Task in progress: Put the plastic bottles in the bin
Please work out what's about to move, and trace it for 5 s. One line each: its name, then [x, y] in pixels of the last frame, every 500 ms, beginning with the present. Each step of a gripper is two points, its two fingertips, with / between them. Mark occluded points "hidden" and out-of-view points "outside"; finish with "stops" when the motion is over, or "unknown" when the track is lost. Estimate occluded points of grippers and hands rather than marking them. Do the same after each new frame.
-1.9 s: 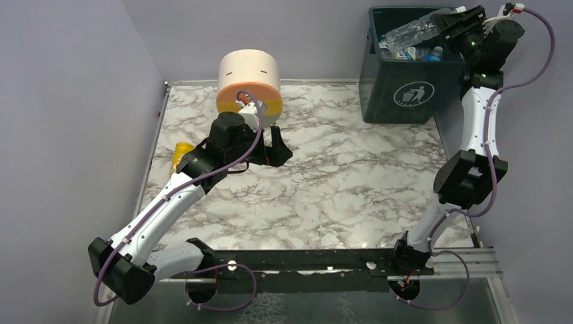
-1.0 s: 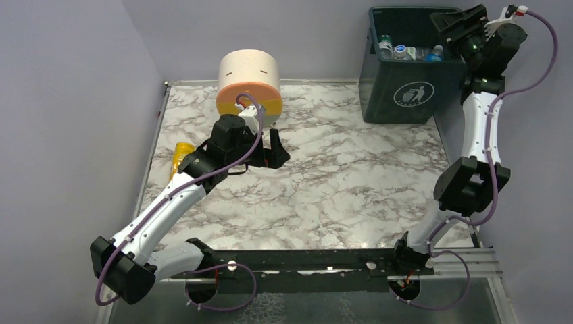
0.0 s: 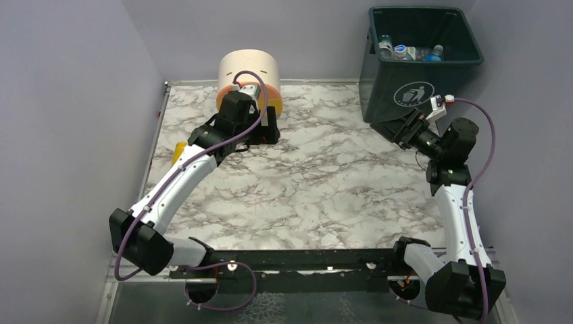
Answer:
yellow plastic bottle: [183, 167] [183, 167] [183, 167] [183, 168] [183, 170] [186, 172] [188, 174] [193, 174] [202, 171] [211, 167] [249, 166]
left gripper: [279, 135]/[272, 107] [256, 136]/[250, 108] [233, 138]/[227, 109] [212, 142]/[206, 113] [201, 156]/[194, 128] [203, 158]/[195, 131] [205, 161]/[195, 134] [208, 162]/[198, 135] [214, 161]/[201, 134] [219, 160]/[205, 134] [257, 162]/[242, 132]
right gripper: [372, 124]/[394, 142] [361, 137]/[384, 151] [351, 149]/[375, 160] [343, 159]/[367, 168] [342, 160]/[366, 169] [340, 162]/[364, 170] [339, 163]/[363, 171] [337, 164]/[361, 173] [336, 166]/[360, 175] stops

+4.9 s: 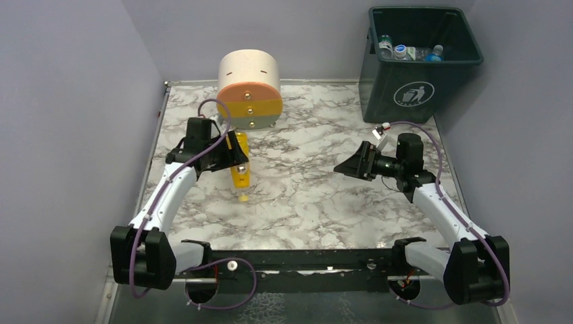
yellow plastic bottle: [240, 165] [285, 169] [312, 183] [328, 192] [335, 193] [338, 193] [338, 193] [338, 177] [338, 150] [338, 109] [383, 63]
left gripper: [248, 161]/[233, 132] [294, 168]/[284, 136] [319, 183]/[314, 149] [333, 192]/[331, 158] [341, 192]/[340, 158] [344, 191]/[344, 158] [346, 188]/[346, 155] [336, 181]/[333, 149] [319, 171]/[309, 142] [310, 169]/[298, 141] [305, 167]/[293, 139]
right gripper: [334, 169]/[358, 177] [335, 166]/[359, 175] [338, 159]/[358, 168] [339, 162]/[360, 172] [343, 165]/[358, 174] [345, 167]/[357, 176] [346, 167]/[357, 176] [344, 153]/[358, 163] [342, 128]/[359, 139] [344, 87]/[364, 100] [396, 41]/[413, 58]

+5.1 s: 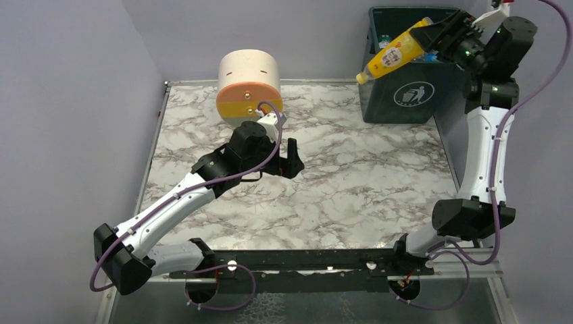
yellow plastic bottle: [395, 53] [424, 39] [431, 36] [435, 38] [432, 38] [431, 50] stops
left gripper: [304, 166]/[292, 139] [298, 165]/[287, 137] [293, 162]/[281, 135] [291, 161]/[278, 133] [291, 161]/[278, 133] [290, 161]/[277, 133] [289, 164]/[275, 136] [290, 164]/[276, 136] [284, 162]/[272, 134] [272, 162]/[262, 134] [261, 162]/[253, 134]
right gripper: [410, 31]/[426, 50] [445, 19]/[458, 40] [451, 17]/[461, 38] [453, 20]/[461, 39] [449, 19]/[454, 35] [441, 14]/[451, 37] [434, 11]/[448, 38] [421, 38]/[437, 60] [416, 86]/[432, 100] [397, 118]/[406, 133] [378, 150]/[380, 166]

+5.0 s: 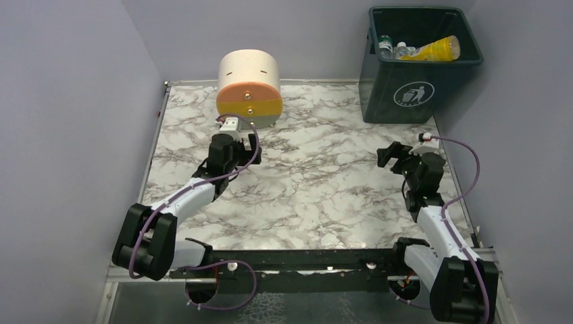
left gripper: [261, 162]/[252, 134] [250, 164]/[243, 138] [240, 166]/[234, 142] [230, 168]/[225, 146] [229, 171]/[223, 150] [227, 175]/[222, 154] [228, 172]/[223, 151] [231, 175]/[226, 155] stops
right gripper: [378, 150]/[380, 166] [375, 149]/[375, 166] [373, 147]/[369, 165] [371, 145]/[364, 164] [368, 147]/[363, 166] [366, 149]/[362, 168] stops

